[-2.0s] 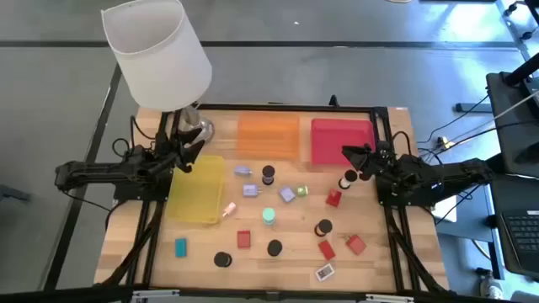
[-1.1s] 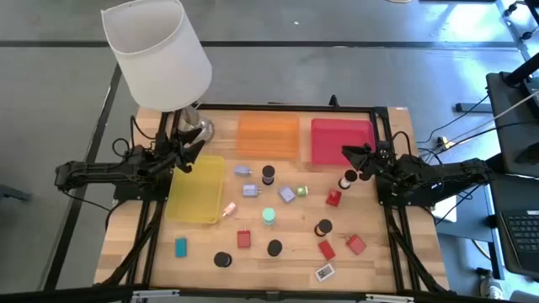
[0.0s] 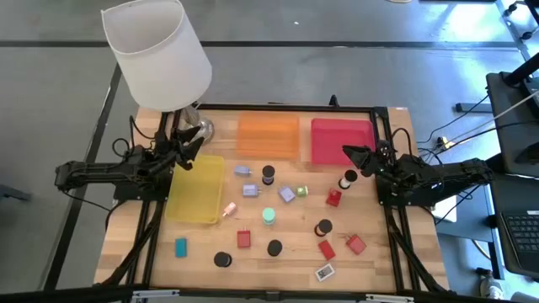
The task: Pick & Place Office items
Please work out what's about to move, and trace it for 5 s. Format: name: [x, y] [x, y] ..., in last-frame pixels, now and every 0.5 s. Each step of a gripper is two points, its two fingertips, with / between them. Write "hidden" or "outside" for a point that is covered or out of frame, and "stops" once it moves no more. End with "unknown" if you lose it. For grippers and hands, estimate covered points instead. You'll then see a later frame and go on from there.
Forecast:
robot's right gripper: [344, 149]/[343, 146] [346, 144]/[346, 142] [355, 133]/[358, 129] [352, 129]/[359, 124] [336, 130]/[344, 126] [322, 141]/[331, 142] [327, 162]/[336, 166] [336, 160]/[348, 167] [340, 166]/[361, 175] [341, 172]/[362, 179] [336, 174]/[357, 181]

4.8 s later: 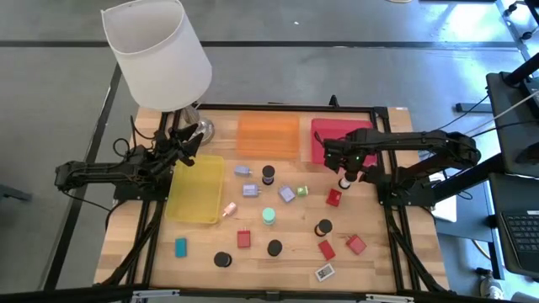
pink bottle with black cap: [348, 179] [344, 178] [339, 178] [349, 157] [356, 139] [354, 135] [355, 132] stops
robot's right gripper: [337, 174]/[358, 181] [336, 173]/[355, 179] [334, 173]/[346, 176] [333, 166]/[344, 170] [358, 132]/[369, 138] [353, 124]/[364, 130] [352, 124]/[361, 131] [356, 125]/[365, 132] [353, 122]/[362, 130] [349, 120]/[363, 132] [344, 128]/[362, 139]

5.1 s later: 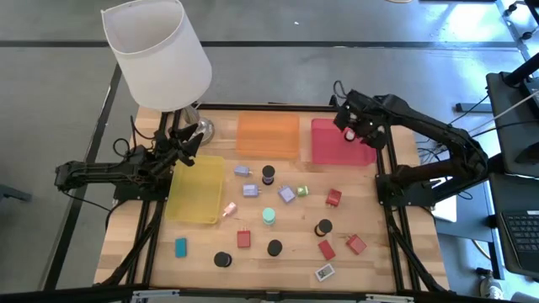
robot's right gripper: [341, 132]/[360, 143] [332, 152]/[352, 154] [329, 167]/[350, 173] [322, 183]/[343, 191] [328, 183]/[349, 192] [322, 195]/[341, 206] [325, 194]/[343, 205] [329, 196]/[342, 203] [323, 187]/[333, 194] [315, 144]/[325, 148] [291, 131]/[303, 131]

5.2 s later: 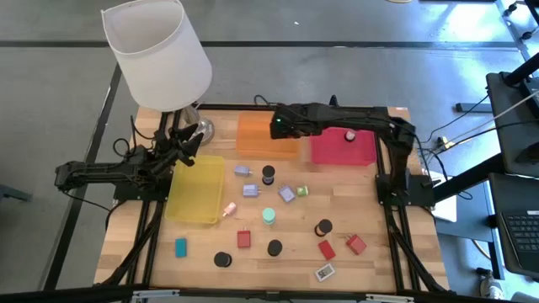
robot's right gripper: [284, 132]/[296, 131] [276, 135]/[288, 133] [277, 134]/[288, 132] [276, 134]/[294, 129] [288, 156]/[308, 149] [304, 183]/[322, 178] [301, 200]/[313, 185] [302, 204]/[303, 184] [304, 198]/[305, 179] [298, 198]/[298, 179] [298, 192]/[300, 181]

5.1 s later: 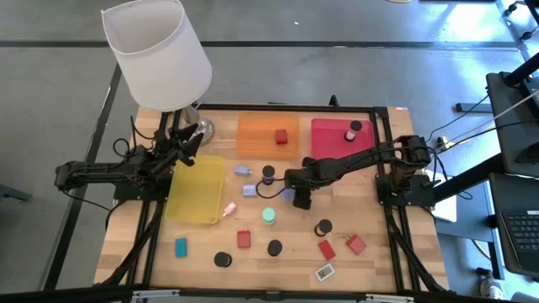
robot's right gripper: [298, 190]/[300, 182] [299, 188]/[302, 180] [288, 151]/[292, 144] [279, 129]/[284, 123] [277, 142]/[281, 136] [276, 143]/[284, 134] [281, 137]/[296, 128] [292, 170]/[308, 162] [286, 193]/[301, 183] [278, 198]/[293, 189] [280, 197]/[295, 191]

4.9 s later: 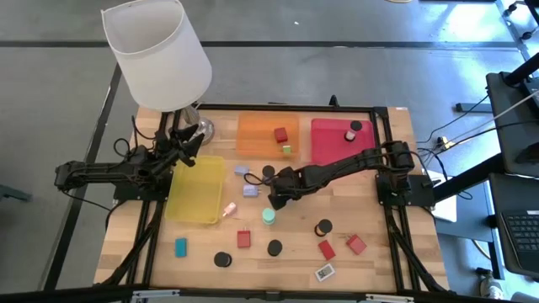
lavender charger plug: [286, 194] hidden hidden [293, 167] hidden hidden hidden hidden hidden hidden hidden
robot's right gripper: [280, 199]/[295, 191] [284, 196]/[293, 191] [288, 168]/[300, 165] [295, 161]/[297, 160] [291, 161]/[305, 164] [284, 163]/[299, 172] [282, 165]/[299, 174] [287, 167]/[299, 172] [289, 171]/[300, 175] [292, 155]/[302, 161] [283, 132]/[293, 137]

